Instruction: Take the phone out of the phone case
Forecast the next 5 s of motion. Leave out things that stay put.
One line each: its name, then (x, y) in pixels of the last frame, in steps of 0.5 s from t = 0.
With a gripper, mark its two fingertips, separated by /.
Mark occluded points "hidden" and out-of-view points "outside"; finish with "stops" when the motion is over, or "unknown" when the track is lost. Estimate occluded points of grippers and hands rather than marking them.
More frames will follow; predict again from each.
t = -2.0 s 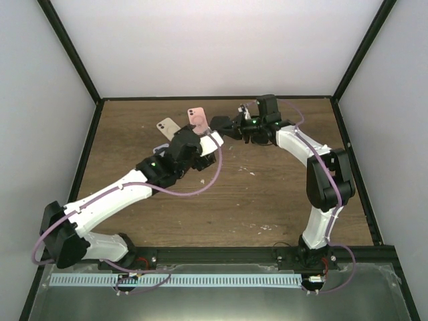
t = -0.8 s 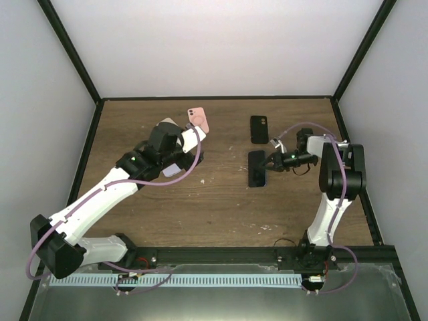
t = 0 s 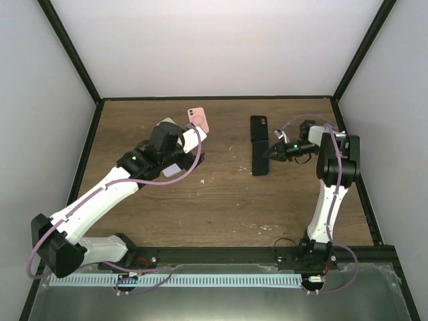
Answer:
robot's left gripper: (185, 131)/(204, 153) (185, 132)/(203, 153) (185, 132)/(204, 153) (185, 131)/(203, 153) (183, 131)/(202, 151) (185, 129)/(206, 145) (189, 121)/(212, 128) (183, 126)/(205, 126) (187, 128)/(208, 127) (189, 129)/(207, 127) (188, 133)/(205, 131)
robot's right gripper: (264, 156)/(264, 156) (263, 159)/(264, 160) (264, 162)/(266, 164) (263, 158)/(268, 163) (265, 155)/(275, 160) (273, 141)/(290, 141) (287, 116)/(310, 110) (283, 114)/(305, 110) (281, 117)/(302, 114) stops

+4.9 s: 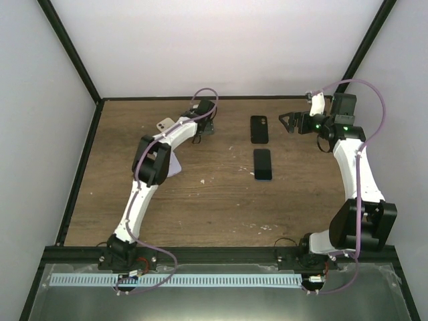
phone in pink case: hidden hidden (197, 167) (197, 168) (200, 162) (204, 164) (202, 179) (204, 190) stops
robot's left gripper: (189, 130)/(205, 128) (190, 155)/(207, 158) (183, 173)/(200, 179) (187, 166)/(205, 170) (192, 160)/(208, 166) (200, 157)/(206, 169) (202, 174)/(200, 188) (208, 186)/(202, 203) (207, 186)/(202, 203) (196, 173)/(194, 197) (197, 179)/(198, 199)
robot's right gripper: (280, 117)/(301, 114) (280, 117)/(301, 114) (275, 119)/(293, 117) (276, 115)/(293, 113) (263, 120)/(280, 113) (253, 138)/(259, 114) (238, 165)/(231, 137) (220, 187)/(210, 170) (218, 185)/(215, 180) (221, 186)/(219, 182) (215, 177)/(214, 174)

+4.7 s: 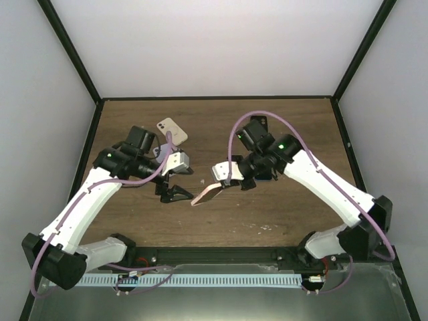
phone in pink case: (208, 194) (206, 191) (204, 187) (204, 159) (207, 108) (198, 104) (195, 103) (191, 106) (187, 110) (188, 117) (192, 144)
robot's left gripper: (193, 174)/(193, 197) (199, 180)/(200, 195) (203, 184)/(204, 188) (185, 153)/(190, 162) (168, 115)/(172, 115) (164, 109)/(163, 107) (169, 111)/(167, 111) (176, 114)/(173, 115) (177, 113)/(176, 114) (177, 117)/(177, 117) (182, 141)/(182, 141)
robot's right gripper: (220, 187)/(218, 184) (215, 179)/(214, 177) (214, 179)/(213, 177) (223, 140)/(223, 139) (225, 107)/(225, 106) (215, 107)/(215, 107) (212, 108)/(212, 107) (210, 110)/(210, 109) (204, 114)/(204, 114) (207, 119)/(205, 118) (221, 137)/(220, 124)

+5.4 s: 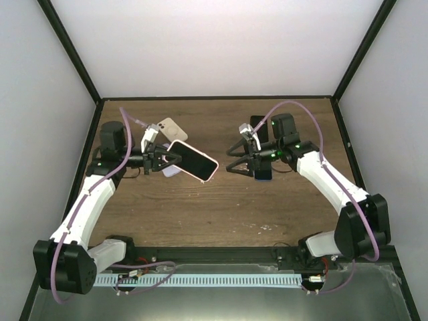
phone in pink case: (192, 161) (195, 165) (195, 166) (196, 167) (197, 168) (197, 166) (197, 165) (197, 164) (197, 163) (197, 171) (198, 168)
robot's left gripper: (182, 158)/(182, 158) (184, 162)/(184, 163) (186, 164)/(186, 165) stops
robot's right gripper: (228, 168)/(227, 153) (223, 173)/(223, 160) (223, 172)/(223, 160) (223, 172)/(223, 160) (223, 172)/(223, 160) (223, 174)/(222, 161) (222, 172)/(223, 161) (223, 169)/(224, 160) (224, 167)/(224, 160) (229, 165)/(230, 158) (230, 178)/(226, 170)

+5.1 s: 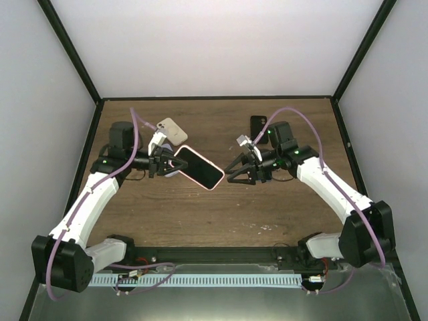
phone in pink case: (198, 168) (198, 168) (198, 168) (199, 169) (198, 168) (198, 165) (200, 171) (201, 176) (201, 174) stops
robot's right gripper: (229, 179)/(226, 172) (227, 178)/(224, 172) (225, 176)/(224, 171) (226, 176)/(224, 172) (226, 174)/(224, 171) (224, 169)/(223, 167) (224, 165)/(224, 164) (231, 172)/(228, 163) (233, 182)/(227, 172) (230, 182)/(225, 174) (228, 179)/(225, 174)

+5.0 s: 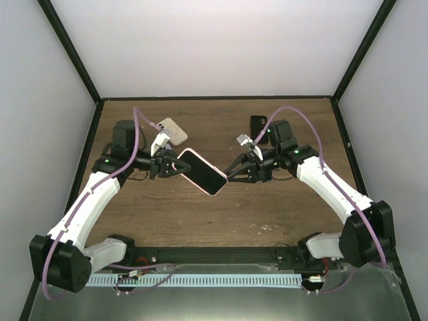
phone in pink case: (201, 172) (203, 173) (205, 174) (212, 186) (211, 183) (204, 160) (203, 158) (205, 165) (207, 170) (205, 154) (207, 142)
robot's left gripper: (191, 168)/(191, 169) (192, 167)/(191, 168) (197, 171)/(197, 172) (206, 182)/(206, 183) (204, 176)/(204, 178) (189, 139)/(195, 151) (171, 129)/(179, 141) (182, 147)/(185, 158) (193, 159)/(195, 166) (178, 135)/(189, 146) (188, 139)/(198, 155)
robot's right gripper: (228, 179)/(225, 174) (225, 176)/(223, 173) (216, 178)/(215, 176) (216, 191)/(216, 188) (215, 188)/(215, 187) (209, 163)/(209, 162) (208, 162)/(208, 161) (211, 170)/(211, 169) (212, 174)/(212, 173) (210, 158)/(210, 158) (211, 147)/(212, 148)

